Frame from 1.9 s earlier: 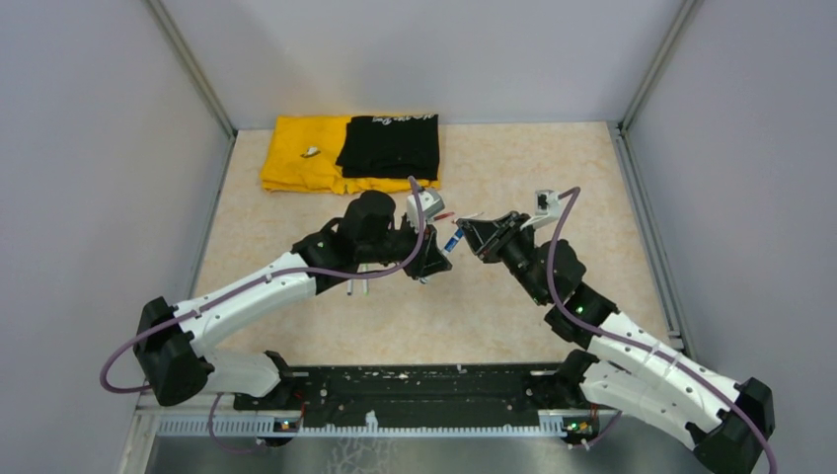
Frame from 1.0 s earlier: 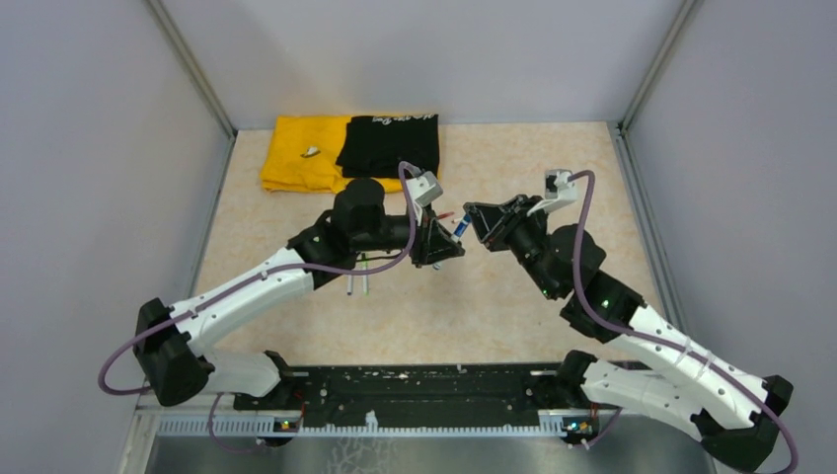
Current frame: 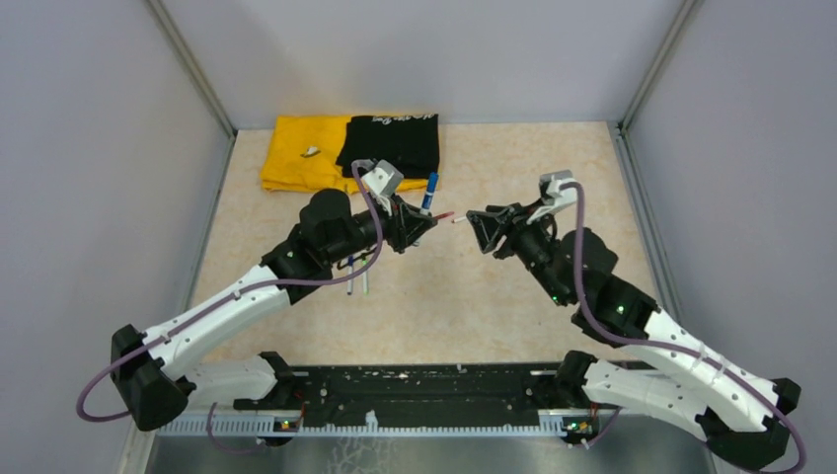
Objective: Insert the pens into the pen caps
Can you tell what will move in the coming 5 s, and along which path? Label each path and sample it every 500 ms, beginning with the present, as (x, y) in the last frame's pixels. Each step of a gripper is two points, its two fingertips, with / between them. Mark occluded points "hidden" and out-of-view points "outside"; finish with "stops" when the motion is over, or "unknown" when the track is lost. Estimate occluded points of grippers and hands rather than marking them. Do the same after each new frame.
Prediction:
white marker with blue cap: (425, 210) (389, 244) (383, 271) stops
robot's left gripper: (433, 216)/(436, 219) (390, 250)/(395, 250) (379, 277)/(384, 277) (378, 279)/(383, 278) (376, 278)/(381, 278) (376, 280)/(381, 280) (374, 281)/(383, 281) (377, 258)/(392, 258) (361, 227)/(385, 228) (336, 214)/(367, 214) (336, 201)/(368, 203)
robot's right gripper: (469, 211)/(485, 207) (451, 238)/(468, 234) (458, 240)/(474, 237) (456, 241)/(473, 238) (454, 242)/(471, 240) (452, 245)/(468, 242) (450, 246)/(467, 243) (449, 251)/(468, 247) (454, 243)/(478, 239) (449, 247)/(476, 242) (438, 222)/(465, 227)

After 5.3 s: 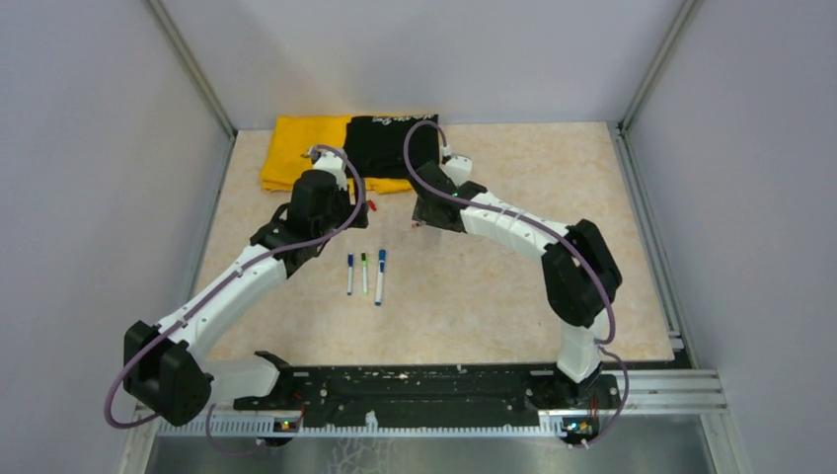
red pen: (433, 219) (433, 219) (433, 219) (433, 219) (431, 218) (428, 216) (432, 219) (433, 226) (421, 224) (400, 223) (396, 225)
clear pen cap: (412, 227) (412, 227) (412, 227) (412, 227) (411, 228) (416, 233) (430, 240) (436, 249) (427, 249) (407, 249) (406, 251)
robot's left gripper: (334, 203)/(365, 205) (333, 203)/(365, 204) (329, 202)/(361, 203) (328, 204)/(360, 205) (327, 204)/(359, 205) (325, 203)/(358, 204) (326, 204)/(359, 205) (342, 209)/(372, 209) (370, 218)/(393, 214) (390, 218)/(406, 215) (400, 217)/(403, 217)
robot's right gripper: (424, 214)/(448, 220) (417, 212)/(439, 219) (419, 214)/(441, 222) (419, 211)/(440, 218) (421, 217)/(435, 220) (424, 218)/(429, 219) (429, 218)/(429, 218) (435, 231)/(436, 230) (422, 229)/(423, 229) (399, 229)/(399, 229) (397, 229)/(397, 229)

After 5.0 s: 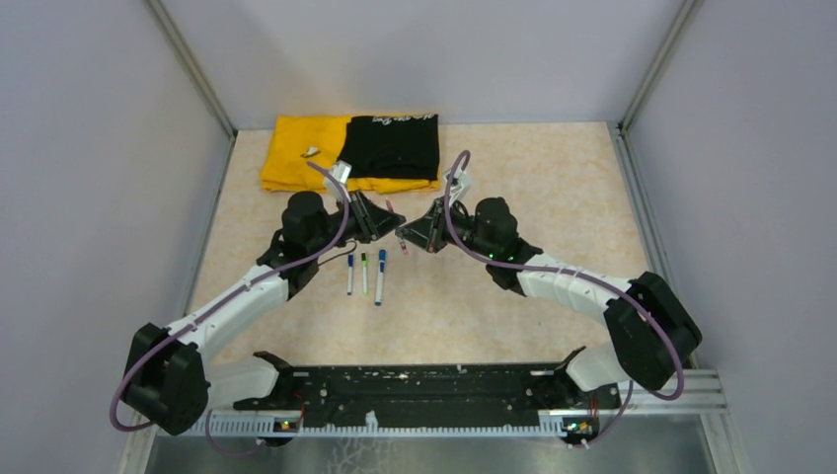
red pen: (396, 225) (395, 227) (395, 227) (395, 227) (393, 223) (386, 219) (354, 213) (332, 215) (319, 223) stops
robot's left gripper: (401, 217)/(403, 217) (402, 219)/(402, 219) (402, 218)/(402, 218) (400, 219)/(404, 218) (399, 219)/(404, 218) (401, 219)/(402, 219) (364, 208)/(366, 208) (331, 218)/(333, 218) (322, 222)/(325, 222) stops
robot's right gripper: (397, 229)/(398, 229) (394, 237)/(401, 234) (392, 245)/(398, 242) (396, 244)/(397, 244) (393, 234)/(394, 234) (391, 235)/(395, 233) (406, 231)/(417, 226) (400, 235)/(412, 228) stops

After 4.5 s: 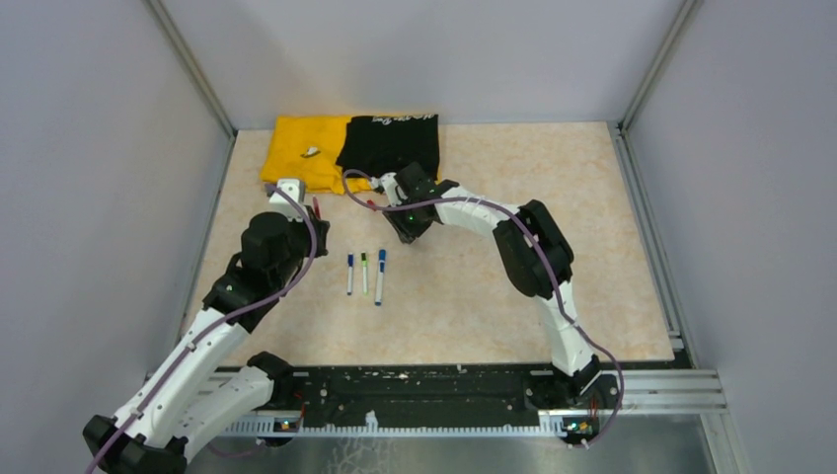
red pen: (319, 224) (322, 224) (329, 225) (373, 227) (393, 228) (387, 226) (362, 214) (349, 211) stops
clear pen cap: hidden hidden hidden hidden (421, 244) (424, 255) hidden hidden hidden hidden (443, 288)
robot's left gripper: (323, 222)/(326, 222) (326, 223)/(328, 223) (335, 225)/(338, 225) (386, 227)/(387, 228) (409, 234)/(410, 235) (401, 226)/(403, 227) (373, 215)/(375, 216) (354, 208)/(357, 209) stops
robot's right gripper: (402, 240)/(410, 233) (408, 238)/(412, 234) (422, 250)/(425, 248) (417, 241)/(419, 239) (424, 243)/(426, 240) (428, 256)/(429, 252) (450, 278)/(453, 276) (449, 300)/(451, 298) (446, 303)/(454, 296) (457, 305)/(467, 296) (458, 291)/(470, 284)

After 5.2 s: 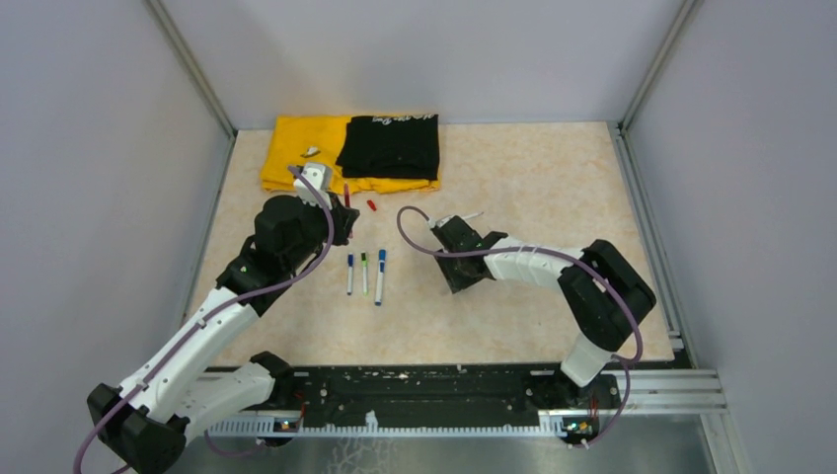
red pen: (349, 211) (349, 211) (349, 211) (349, 212) (349, 212) (349, 212) (360, 216) (388, 225) (417, 235) (433, 242) (433, 241)
clear pen cap: (443, 288) (443, 288) (443, 288) (443, 288) (443, 288) (443, 288) (444, 275) (446, 238) (448, 200) (444, 188) (439, 197)
robot's left gripper: (355, 210)/(357, 211) (355, 210)/(357, 211) (355, 210)/(357, 211) (356, 211)/(358, 211) (356, 212)/(358, 212) (355, 212)/(358, 212) (360, 213)/(362, 214) (405, 233)/(407, 234) (431, 238)/(433, 240) (445, 246)/(446, 249) (444, 244)/(445, 246)
robot's right gripper: (454, 286)/(466, 279) (449, 271)/(462, 267) (440, 278)/(452, 278) (437, 280)/(450, 279) (440, 289)/(451, 288) (440, 287)/(448, 286) (453, 281)/(457, 281) (446, 211)/(449, 211) (451, 183)/(453, 183) (444, 185)/(446, 183) (439, 194)/(441, 192)

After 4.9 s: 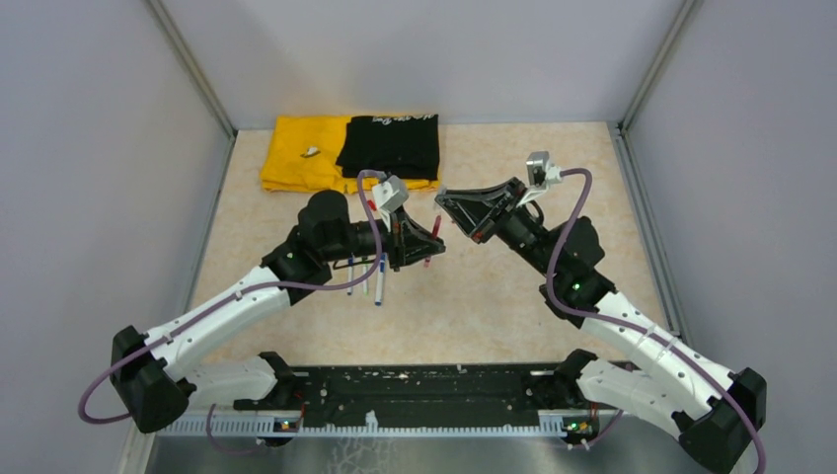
clear pen cap: (439, 196) (438, 201) (437, 203) (436, 204) (435, 204) (435, 202) (436, 208) stops
robot's right gripper: (439, 193)/(442, 191) (438, 197)/(440, 195) (436, 201)/(438, 199) (435, 201)/(436, 199) (434, 203)/(436, 201) (433, 211)/(443, 201) (438, 190)/(454, 171) (425, 205)/(434, 192) (427, 205)/(431, 198) (428, 203)/(431, 199) (430, 199)/(433, 195)

